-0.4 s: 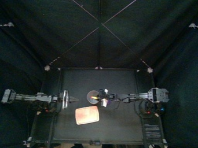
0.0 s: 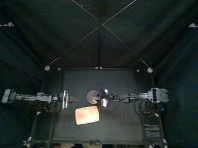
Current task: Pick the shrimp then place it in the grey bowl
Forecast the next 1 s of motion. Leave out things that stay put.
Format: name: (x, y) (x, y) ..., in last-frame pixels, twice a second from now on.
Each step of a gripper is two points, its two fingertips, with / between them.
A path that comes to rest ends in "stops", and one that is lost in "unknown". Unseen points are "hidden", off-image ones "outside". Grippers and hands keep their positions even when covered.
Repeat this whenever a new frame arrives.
right gripper: (94, 95)/(93, 99) (96, 95)/(95, 99) (101, 103)/(100, 108)

